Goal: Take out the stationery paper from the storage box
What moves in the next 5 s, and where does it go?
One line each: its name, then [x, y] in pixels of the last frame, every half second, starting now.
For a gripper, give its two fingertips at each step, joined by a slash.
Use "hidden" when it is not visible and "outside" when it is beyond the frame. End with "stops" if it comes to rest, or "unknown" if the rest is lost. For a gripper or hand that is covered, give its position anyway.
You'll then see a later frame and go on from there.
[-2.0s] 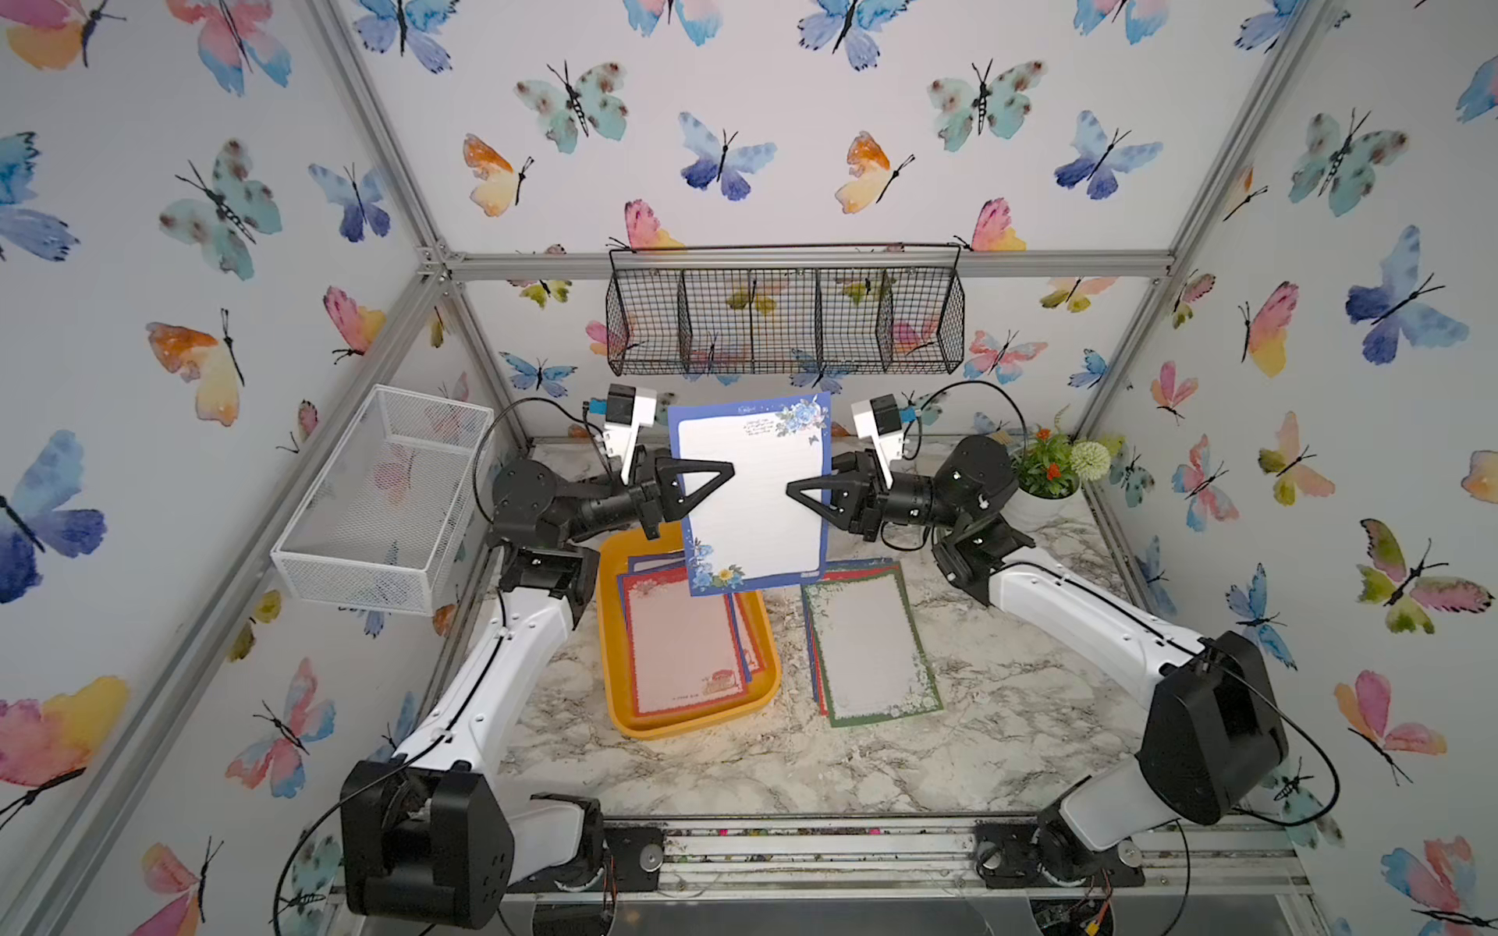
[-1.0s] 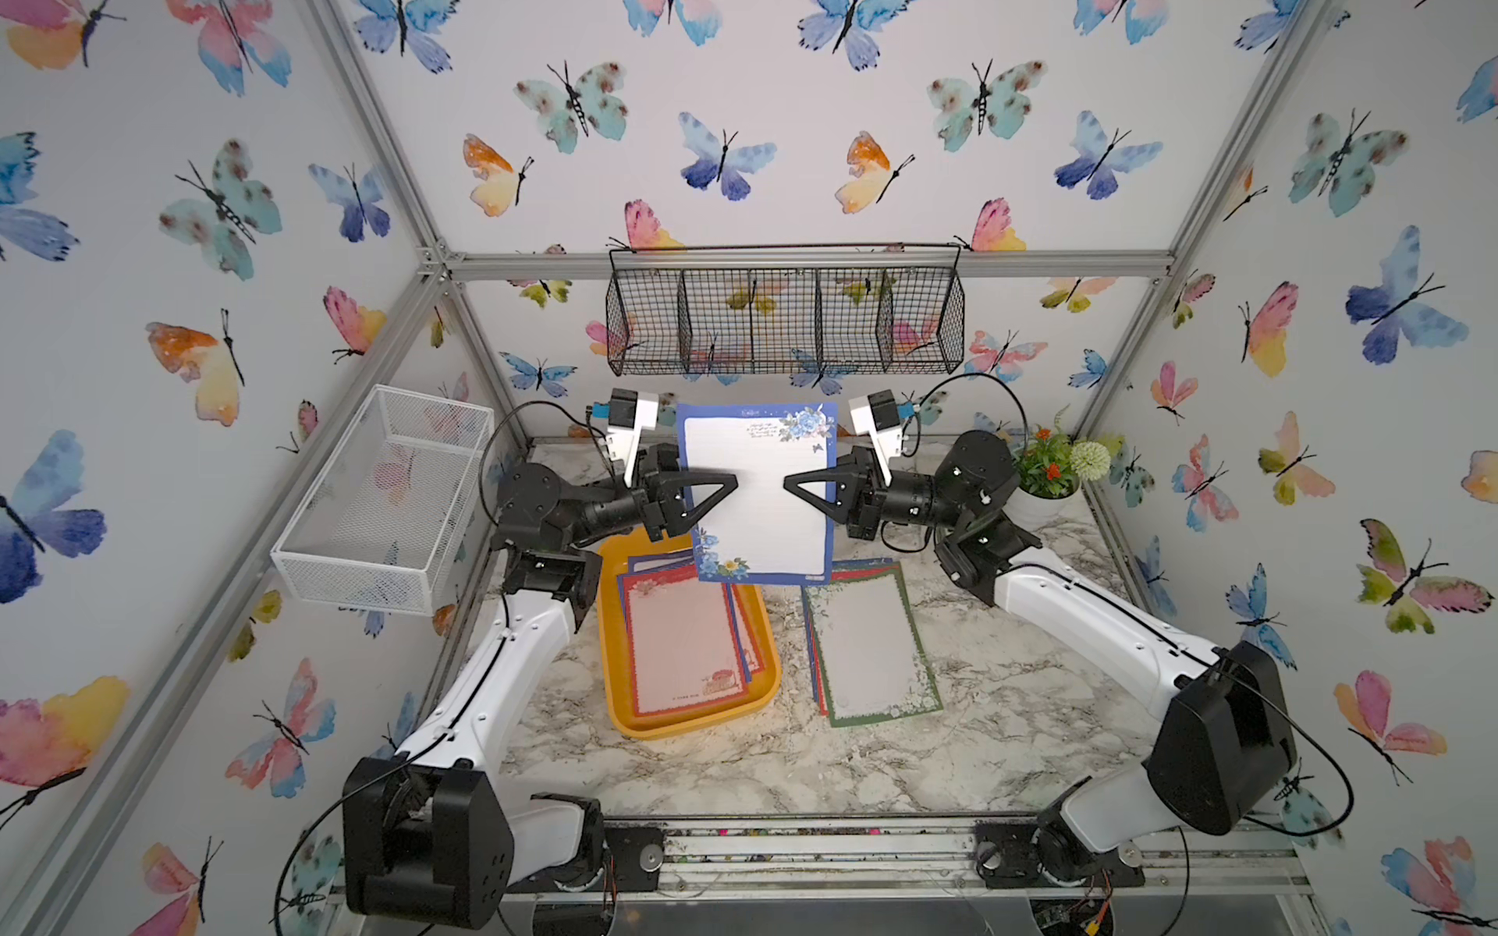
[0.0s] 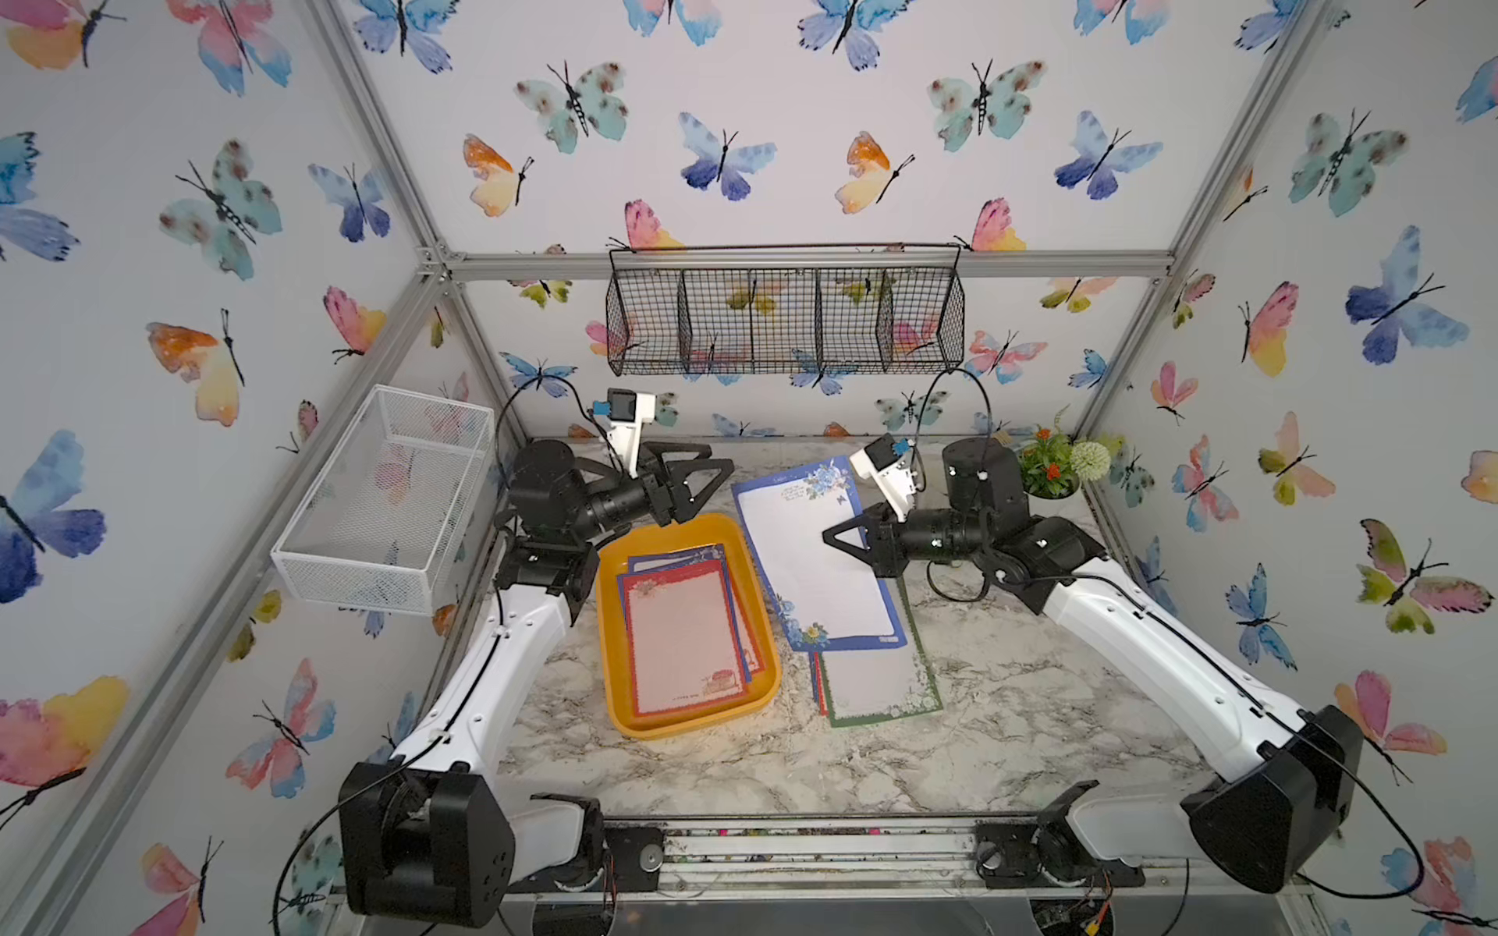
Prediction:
blue-bordered floral stationery sheet: [819, 557] [847, 596] [863, 628] [865, 647] [868, 655] [873, 662] stops
robot's left gripper: [707, 446]/[728, 461] [705, 447]/[728, 459] [705, 449]/[728, 461] [704, 449]/[727, 460] [703, 448]/[727, 459] [703, 448]/[727, 459] [703, 448]/[727, 459] [699, 445]/[724, 454] [686, 442]/[717, 447] [682, 447]/[714, 450] [660, 491]/[698, 491]
robot's right gripper: [829, 537]/[829, 537] [866, 573]/[866, 573] [860, 598]/[860, 598] [863, 611]/[863, 612] [873, 619]/[874, 619] [880, 628]/[882, 629] [881, 624]/[891, 626] [906, 601]/[934, 603] [926, 569]/[961, 571] [931, 556]/[967, 559] [913, 519]/[946, 522]

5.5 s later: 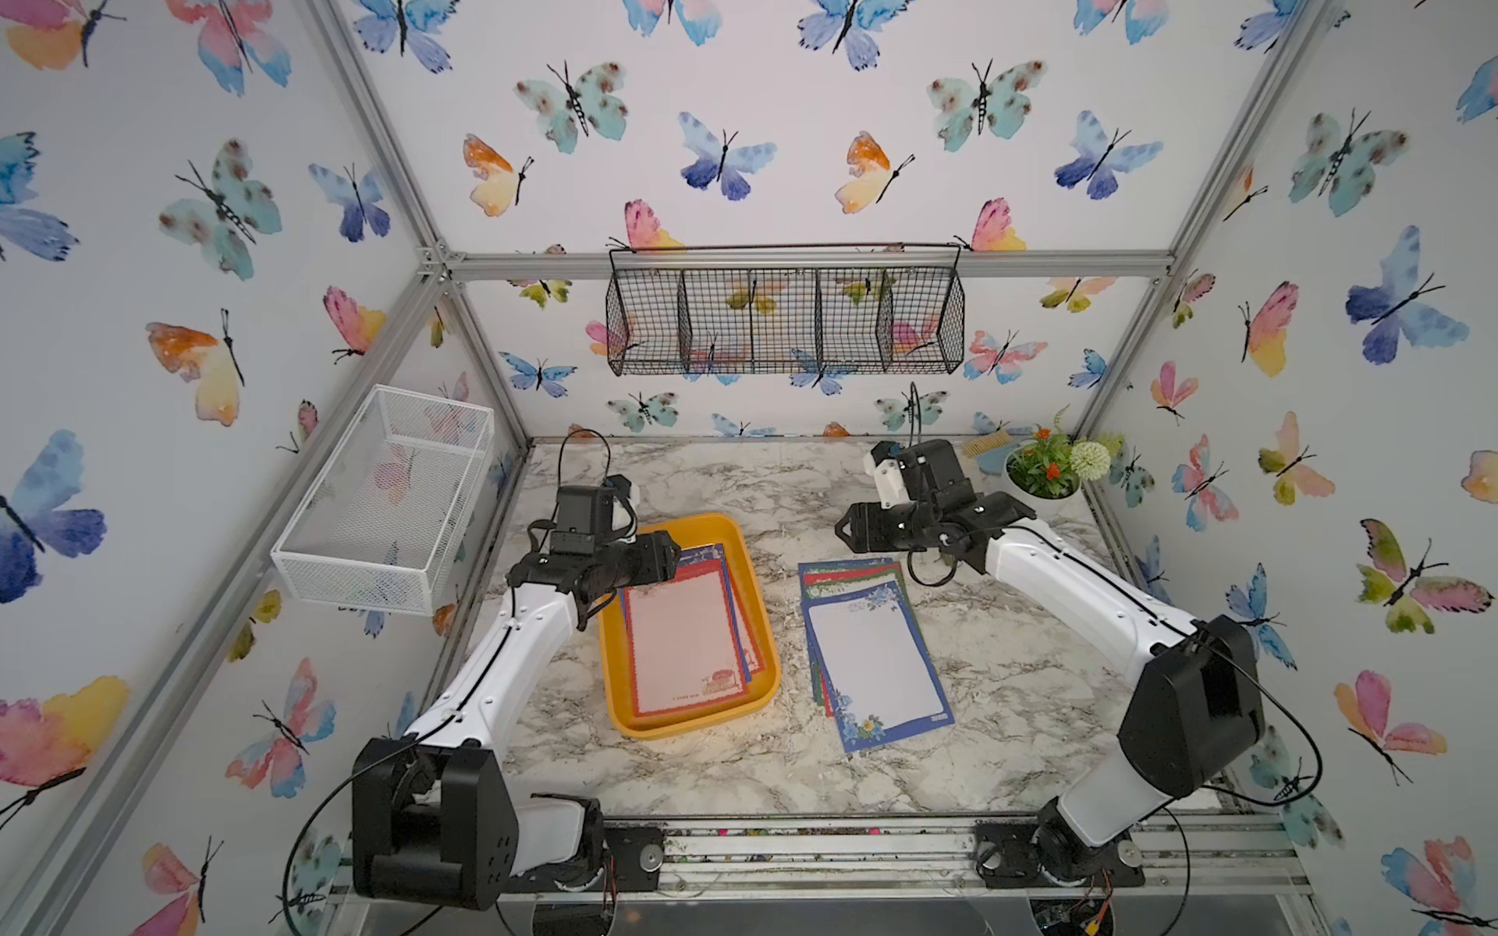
robot's left gripper: [642, 557]/[680, 552] [634, 591]/[671, 586] [629, 611]/[666, 605] [628, 611]/[666, 607] [626, 613]/[665, 608] [623, 607]/[662, 603] [619, 600]/[643, 597] [620, 613]/[649, 610] stops
robot's right gripper: [835, 527]/[863, 525] [784, 545]/[808, 543] [757, 566]/[780, 563] [756, 564]/[779, 562] [755, 564]/[777, 562] [754, 566]/[776, 563] stops

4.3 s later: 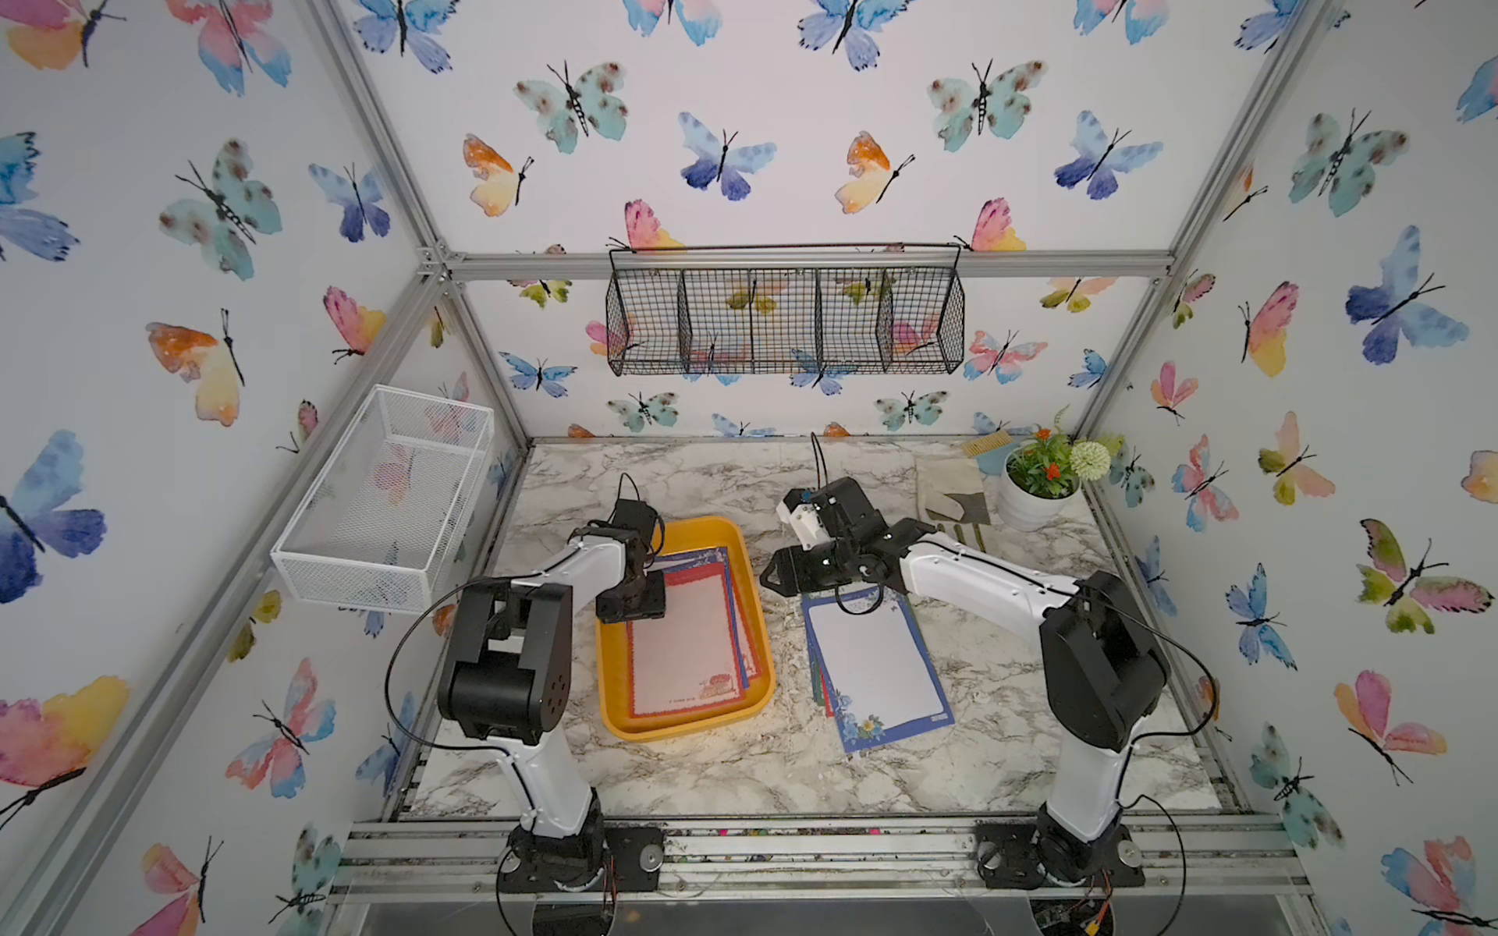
red-bordered pink stationery sheet: [681, 639] [683, 641] [683, 641] [684, 641] [688, 641] [694, 643] [703, 642] [711, 642] [715, 643] [717, 639] [703, 586]
robot's left gripper: [625, 616]/[654, 613] [627, 610]/[657, 608] [627, 608]/[655, 606] [631, 609]/[657, 608] [638, 614]/[663, 612] [641, 615]/[665, 609] [655, 615]/[670, 609] [674, 618]/[686, 611] [680, 625]/[694, 616] [685, 623]/[687, 622] [667, 570]/[668, 570]
robot's right gripper: [758, 577]/[780, 573] [758, 577]/[780, 573] [758, 577]/[780, 573] [758, 577]/[780, 573] [755, 580]/[774, 577] [744, 601]/[762, 598] [741, 607]/[758, 605] [741, 607]/[758, 605] [740, 607]/[756, 605] [738, 602]/[754, 601] [740, 570]/[762, 564]

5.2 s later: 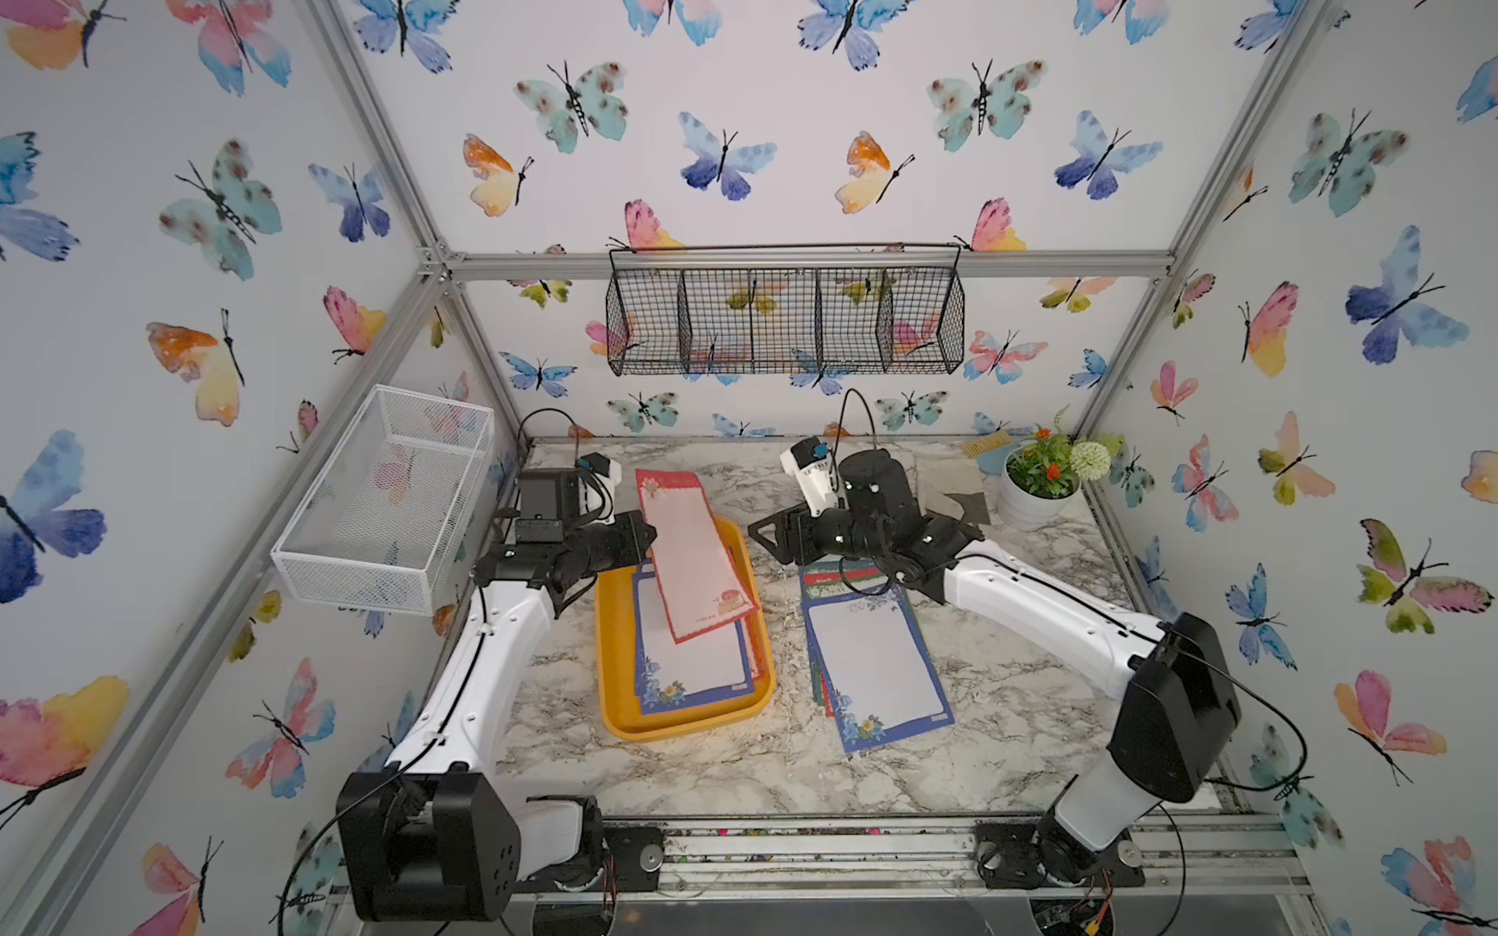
red-bordered pink stationery sheet: [693, 555] [724, 451] [776, 451] [789, 459] [791, 462] [793, 466] [793, 491] [810, 532] [831, 574] [848, 603] [864, 629]
robot's left gripper: [653, 533]/[653, 532] [693, 435]/[693, 435] [716, 445]/[717, 446] [723, 453]/[724, 453] [725, 457]/[725, 457] [716, 452]/[726, 461] [704, 451]/[728, 470] [688, 483]/[718, 499] [679, 491]/[713, 502] [673, 495]/[709, 504] [669, 498]/[705, 505]
robot's right gripper: [749, 530]/[774, 518] [801, 502]/[838, 475] [848, 477]/[877, 438] [832, 489]/[835, 465] [832, 479]/[832, 478] [836, 480]/[836, 479] [833, 497]/[833, 497] [847, 534]/[847, 533] [854, 565]/[854, 565] [864, 585]/[864, 585] [875, 612]/[876, 612]

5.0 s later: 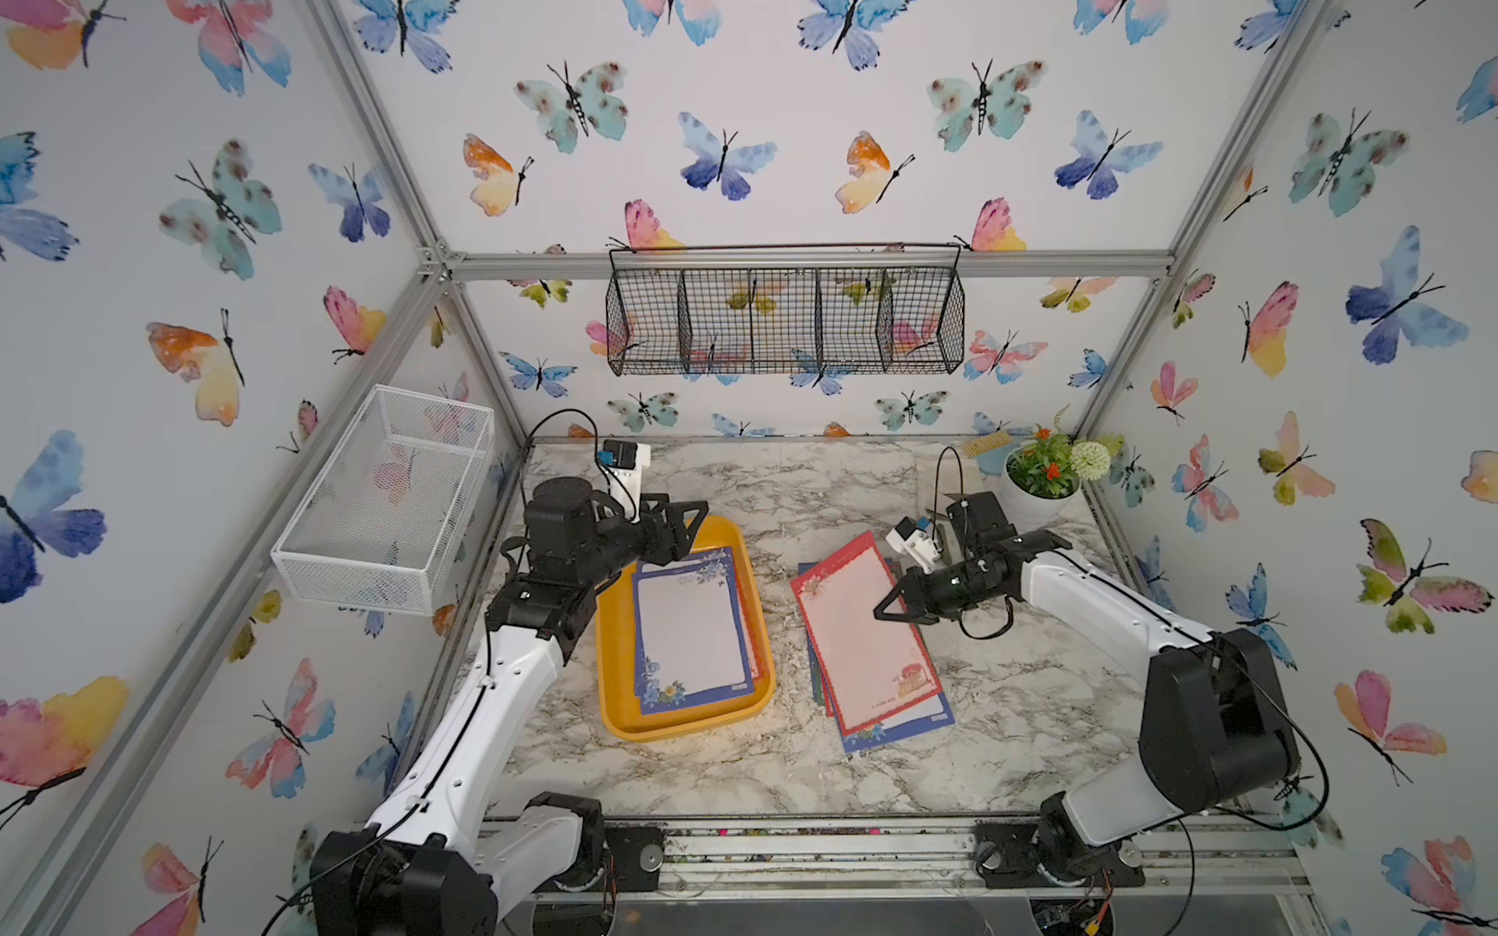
red-bordered pink stationery sheet: [864, 629] [873, 662] [882, 674] stops
robot's left gripper: [669, 498]/[705, 505] [669, 498]/[705, 505] [667, 503]/[705, 509] [667, 506]/[705, 512] [657, 507]/[697, 511] [643, 516]/[684, 517] [640, 566]/[678, 563] [635, 621]/[669, 616] [631, 638]/[663, 632] stops
robot's right gripper: [875, 612]/[876, 612] [880, 640]/[880, 640] [898, 648]/[899, 648] [898, 648]/[902, 649] [916, 630]/[944, 630] [921, 591]/[950, 591] [838, 581]/[859, 579] [784, 597]/[803, 594] [768, 600]/[786, 597] stops

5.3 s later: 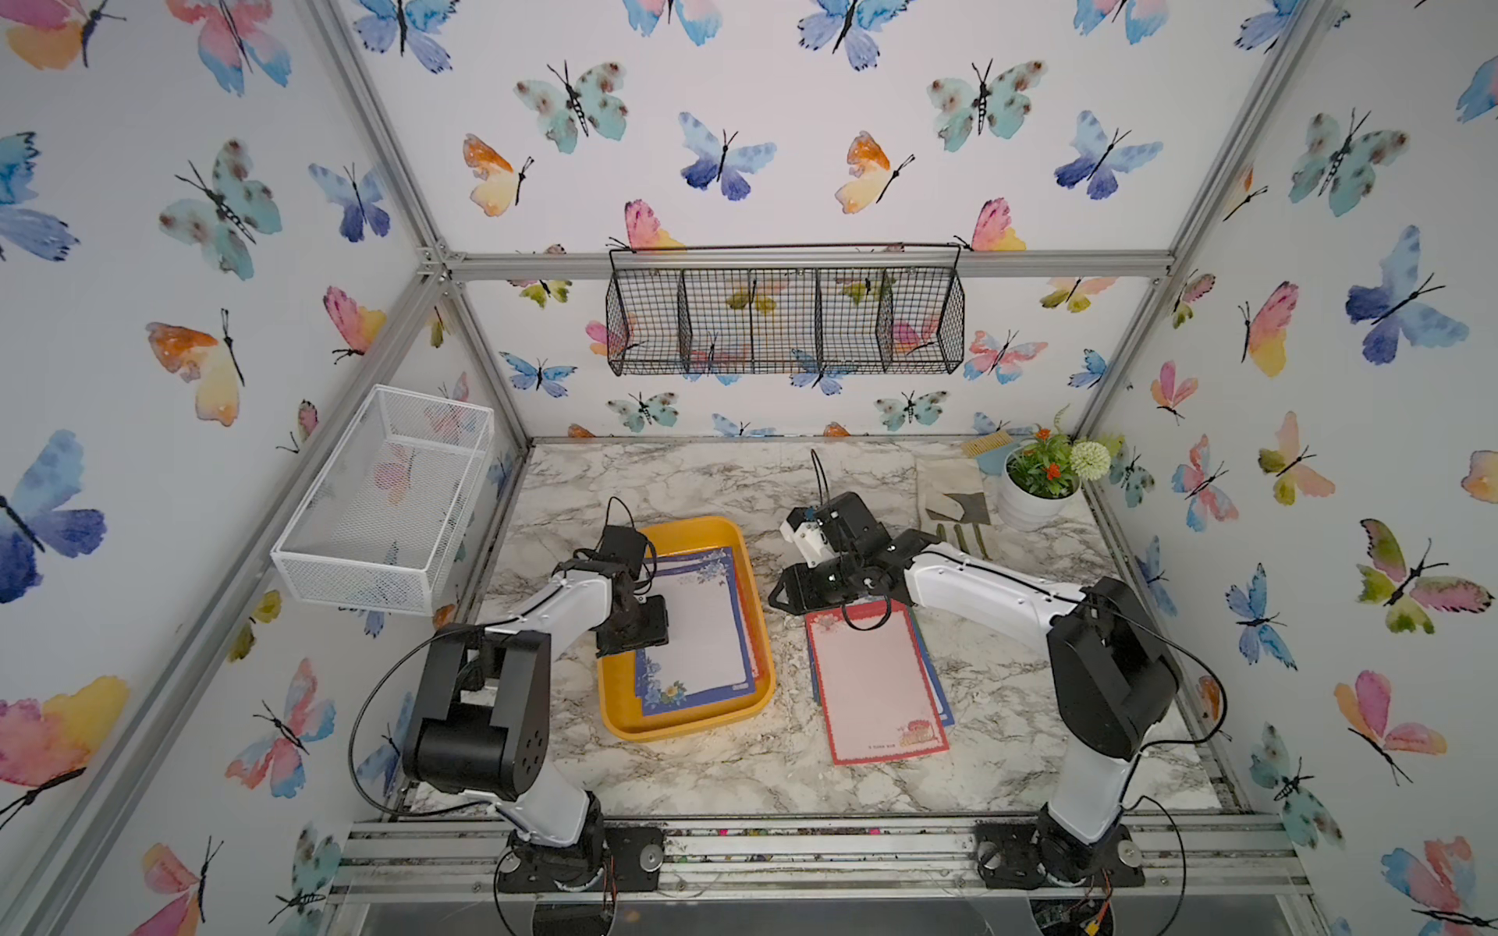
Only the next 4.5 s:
blue-bordered floral stationery sheet: [690, 632] [692, 632] [698, 629] [702, 625] [705, 625] [708, 625] [706, 619] [696, 603] [683, 566] [669, 522]
robot's left gripper: [638, 643]/[666, 638] [639, 644]/[665, 639] [647, 641]/[664, 638] [654, 628]/[665, 625] [668, 619]/[680, 614] [672, 622]/[689, 613] [676, 627]/[689, 620] [676, 619]/[677, 619] [654, 555]/[654, 555] [657, 522]/[658, 522]
robot's right gripper: [767, 598]/[783, 595] [767, 599]/[783, 596] [760, 603]/[776, 601] [749, 606]/[761, 604] [745, 613]/[756, 613] [742, 610]/[753, 609] [742, 611]/[751, 611] [739, 609]/[755, 607] [746, 566]/[769, 562] [760, 540]/[785, 534]

